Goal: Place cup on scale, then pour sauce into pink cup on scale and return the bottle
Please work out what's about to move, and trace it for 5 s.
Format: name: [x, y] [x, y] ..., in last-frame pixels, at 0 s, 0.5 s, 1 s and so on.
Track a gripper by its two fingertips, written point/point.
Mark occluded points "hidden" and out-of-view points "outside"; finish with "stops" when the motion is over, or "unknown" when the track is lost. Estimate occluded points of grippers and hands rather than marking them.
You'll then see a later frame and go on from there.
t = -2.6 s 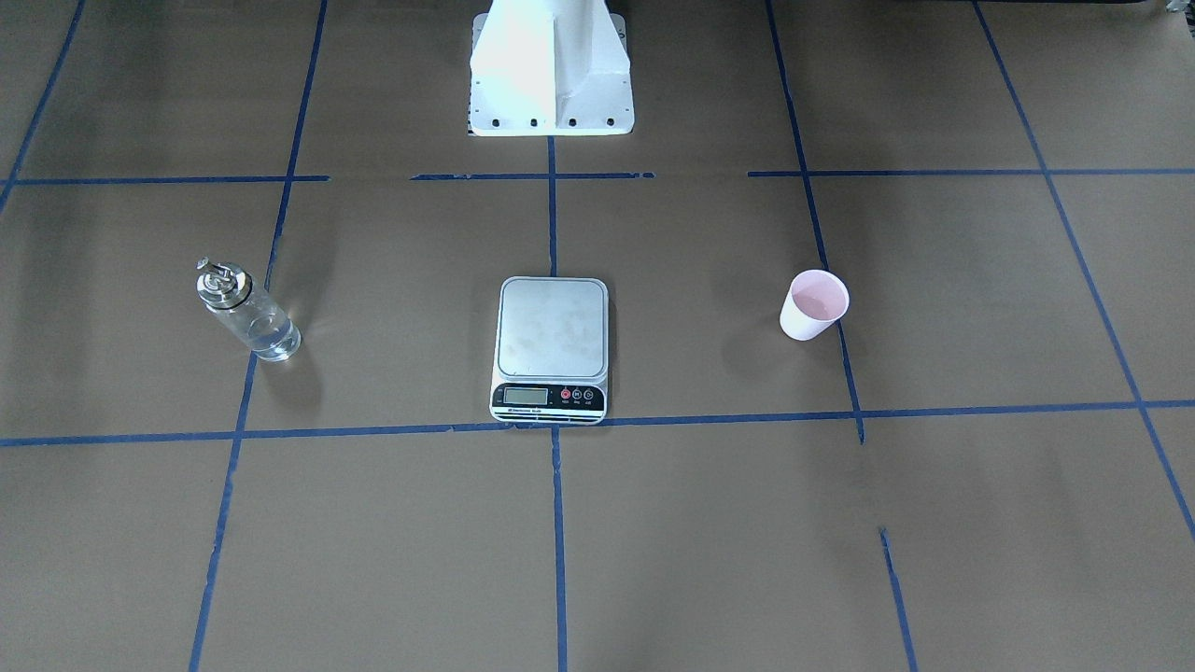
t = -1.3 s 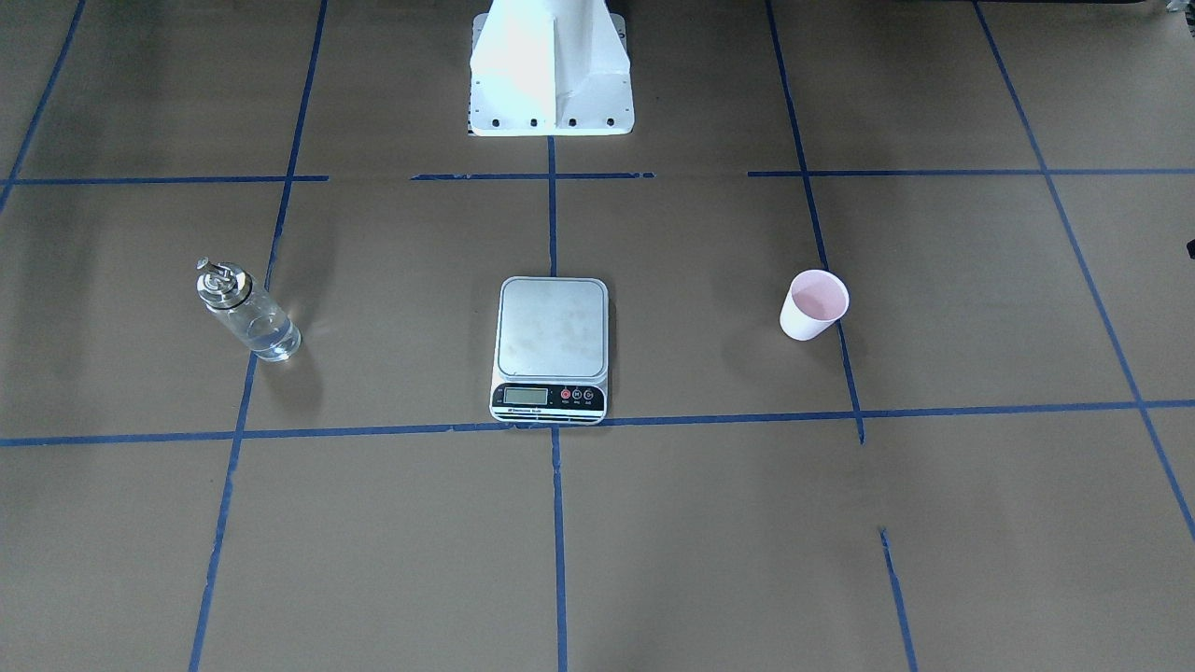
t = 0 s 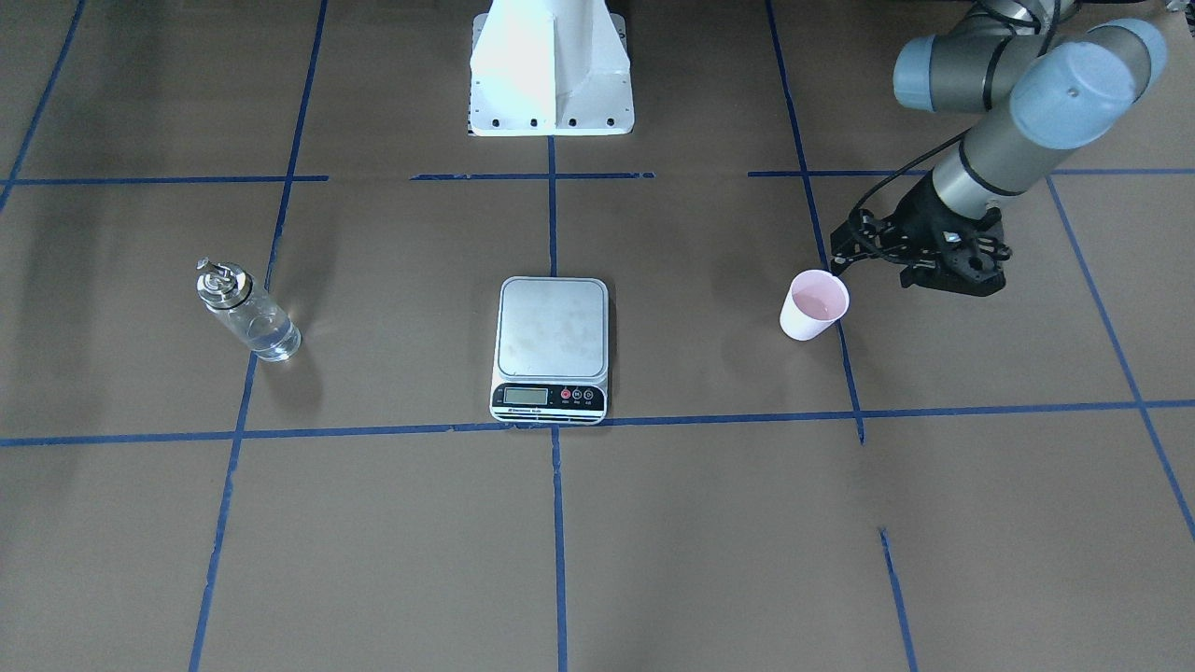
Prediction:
pink cup: [812, 304] [812, 304] [812, 304] [812, 304] [745, 294] [669, 283] [627, 291] [590, 302] [555, 312] stops
robot's left gripper: [901, 282]/[838, 271] [883, 298]/[822, 290] [879, 311]/[825, 305] [852, 311]/[833, 309] [820, 299]/[818, 299] [713, 283]/[711, 283] [607, 286]/[605, 286] [590, 308]/[588, 308] [583, 306]/[581, 306] [581, 305]/[579, 305] [595, 300]/[563, 299]
robot's right gripper: outside outside outside outside outside outside [4, 322]/outside stops

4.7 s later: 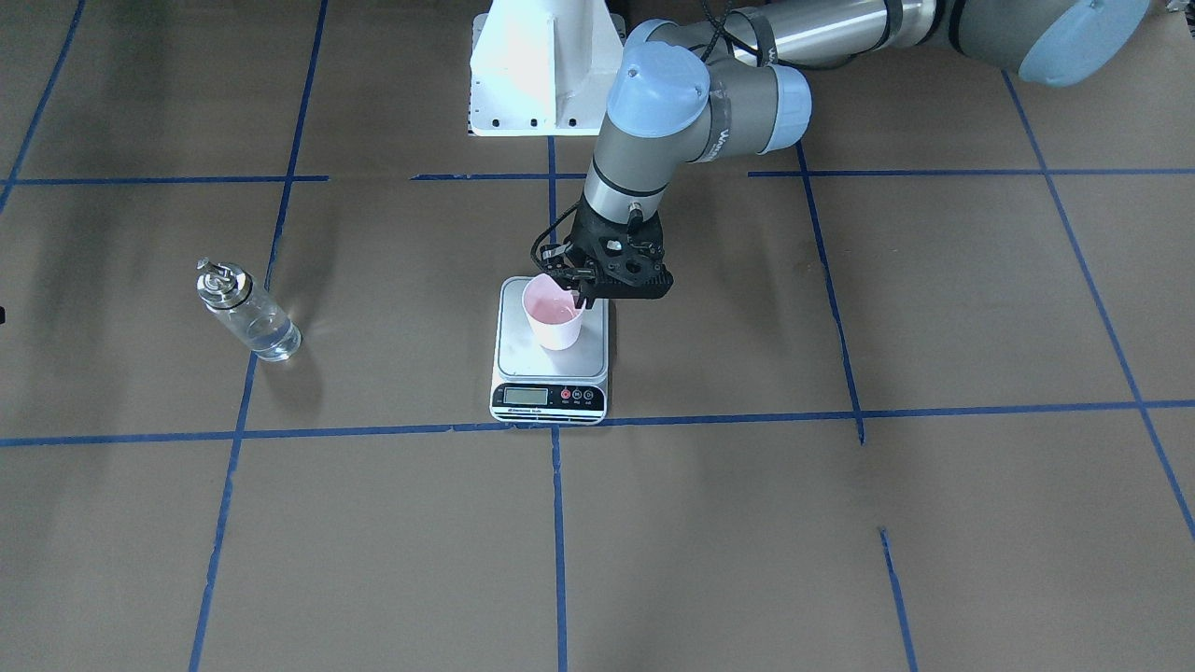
robot's left gripper: [583, 305]/[578, 305] [592, 288]/[560, 286] [621, 248]/[587, 241] [640, 247]/[604, 240] [642, 249]/[605, 242] [649, 253]/[613, 246] [656, 258]/[620, 252] [659, 260]/[623, 254] [664, 262]/[629, 257] stops
robot's right gripper: [7, 322]/outside [10, 324]/outside [56, 315]/outside [141, 286]/[77, 325] [221, 248]/[163, 287] [306, 246]/[246, 275] [304, 254]/[237, 272] [277, 273]/[206, 284] [290, 277]/[220, 288] [284, 289]/[213, 298] [286, 305]/[214, 313]

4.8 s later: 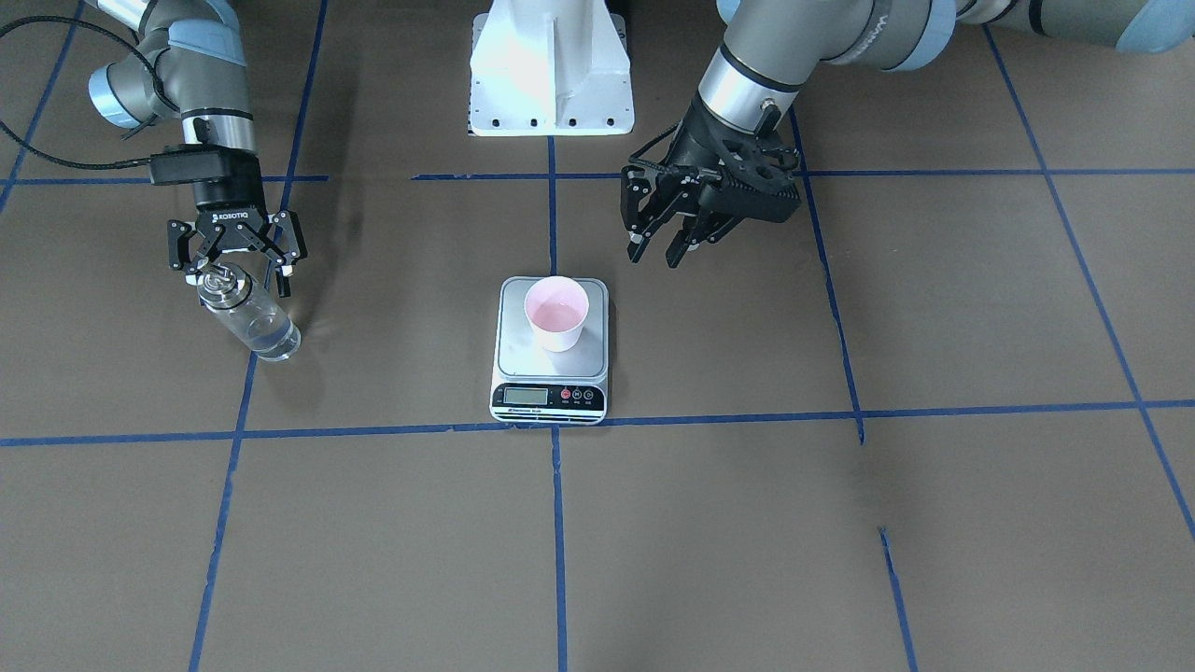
clear bottle with metal spout: [248, 312] [248, 312] [248, 312] [249, 312] [250, 313] [249, 314] [247, 316] [269, 324] [330, 320] [395, 314] [422, 311]
robot's left gripper: [668, 264]/[632, 259] [668, 264]/[632, 259] [670, 265]/[634, 260] [674, 266]/[639, 262] [675, 267]/[640, 263] [675, 268]/[640, 263] [675, 266]/[640, 262] [678, 266]/[643, 261] [719, 286]/[683, 281] [772, 296]/[736, 290] [810, 306]/[774, 300]
robot's right gripper: [285, 299]/[214, 308] [287, 313]/[215, 321] [292, 323]/[221, 331] [291, 329]/[220, 336] [297, 335]/[227, 342] [293, 341]/[233, 347] [281, 345]/[227, 351] [295, 355]/[236, 360] [373, 357]/[317, 362] [425, 351]/[376, 346] [453, 335]/[413, 329]

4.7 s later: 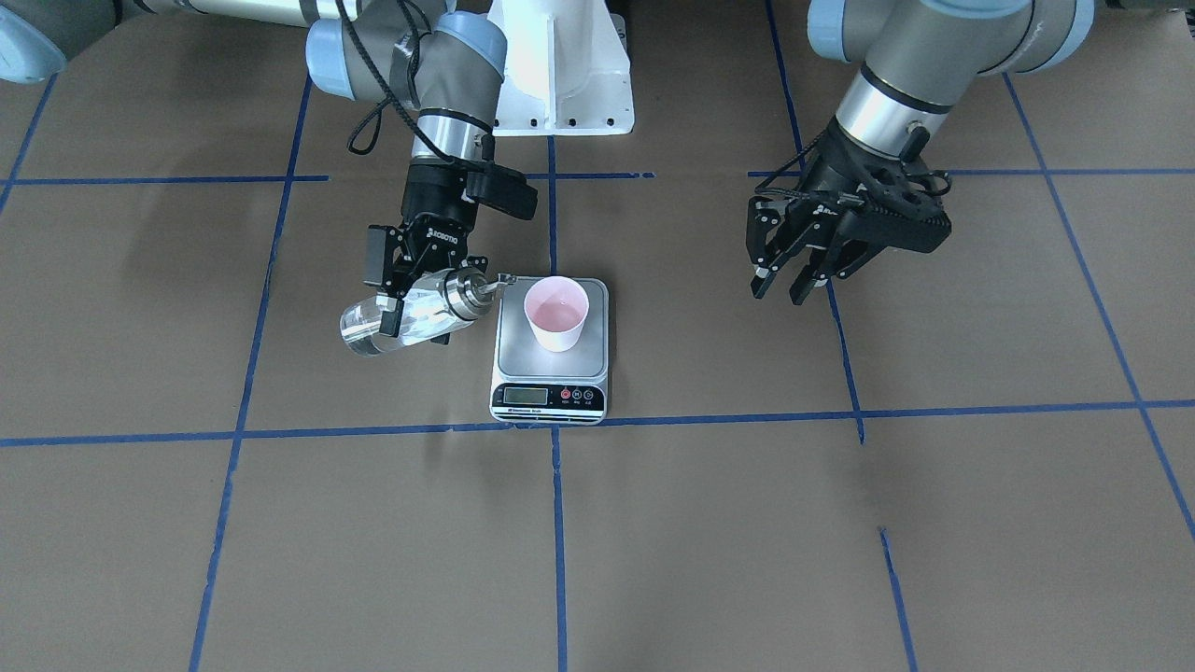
clear bottle with metal spout: [418, 312] [425, 310] [431, 308] [434, 306] [435, 304] [435, 302] [436, 301] [434, 301] [418, 301] [383, 302] [343, 305]
robot's left gripper: [790, 300]/[754, 294] [813, 307]/[777, 301] stops
robot's right gripper: [437, 345]/[392, 339] [459, 331]/[421, 326] [452, 333]/[425, 329] [441, 335]/[427, 330] [436, 331]/[434, 326] [434, 334]/[437, 328] [433, 334]/[440, 327] [434, 332]/[440, 324] [434, 330]/[423, 324] [421, 320]/[389, 318] [382, 329]/[332, 338]

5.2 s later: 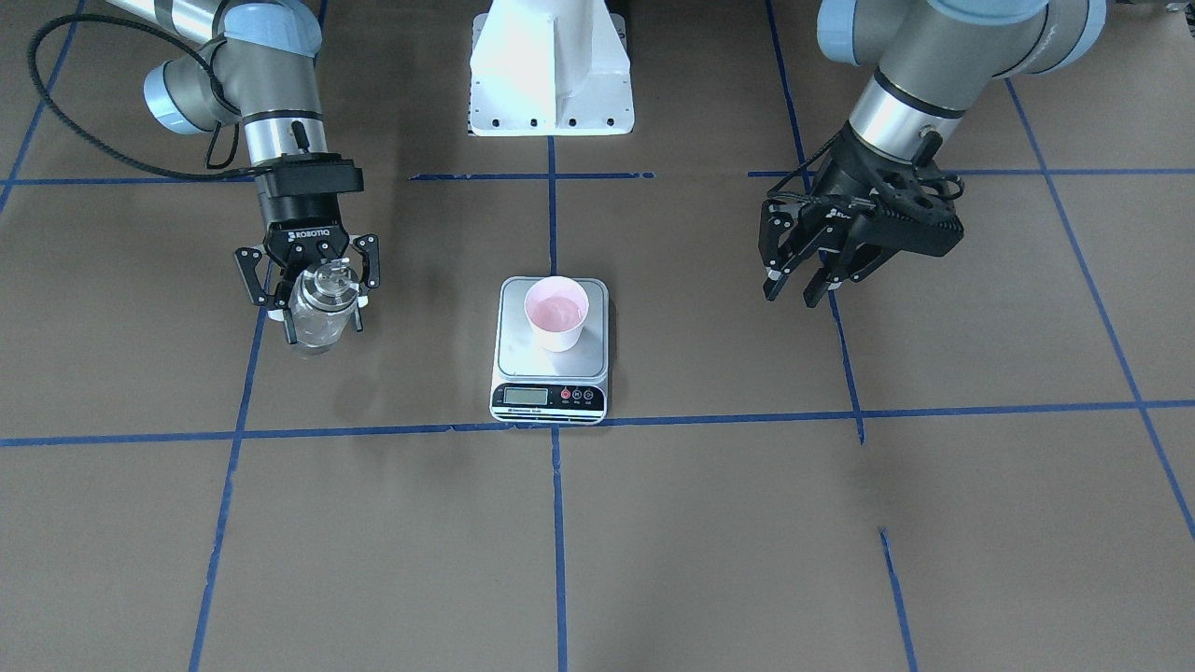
clear bottle with metal spout: [323, 306] [280, 317] [246, 328] [233, 337] [220, 347] [219, 340] [222, 329] [228, 319] [235, 312] [241, 308] [245, 308]
robot's right gripper: [357, 334]/[301, 345] [318, 342]/[259, 352] [284, 365]/[228, 372] [265, 383]/[210, 389] [253, 383]/[197, 387] [259, 376]/[205, 381] [266, 366]/[213, 372] [263, 347]/[210, 353] [271, 340]/[218, 345] [276, 337]/[224, 343] [290, 326]/[217, 335]

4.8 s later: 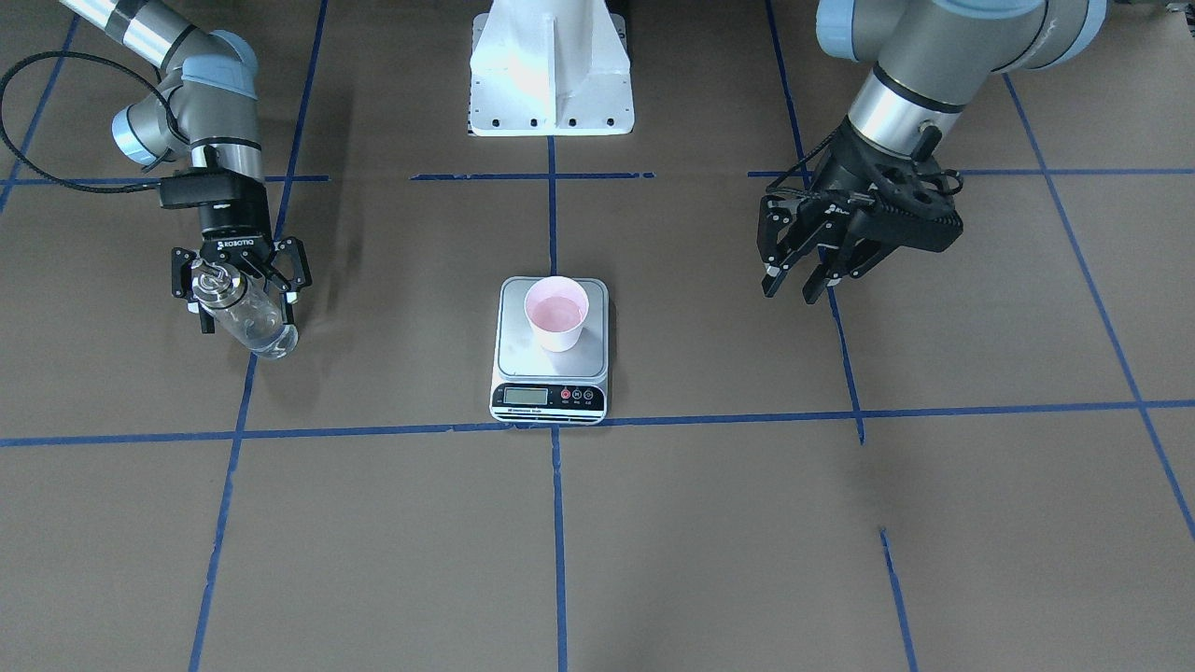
robot's left gripper: [805, 300]/[767, 293] [805, 300]/[767, 293] [805, 299]/[767, 293] [806, 297]/[766, 290] [808, 295]/[768, 288] [810, 297]/[770, 290] [813, 300]/[773, 293] [885, 329]/[843, 321] [1101, 370]/[1053, 361] outside outside
robot's right gripper: [288, 328]/[217, 337] [289, 322]/[216, 331] [285, 306]/[213, 317] [286, 285]/[217, 298] [266, 266]/[199, 280] [234, 257]/[166, 272] [165, 293]/[95, 309] [57, 379]/outside outside outside outside

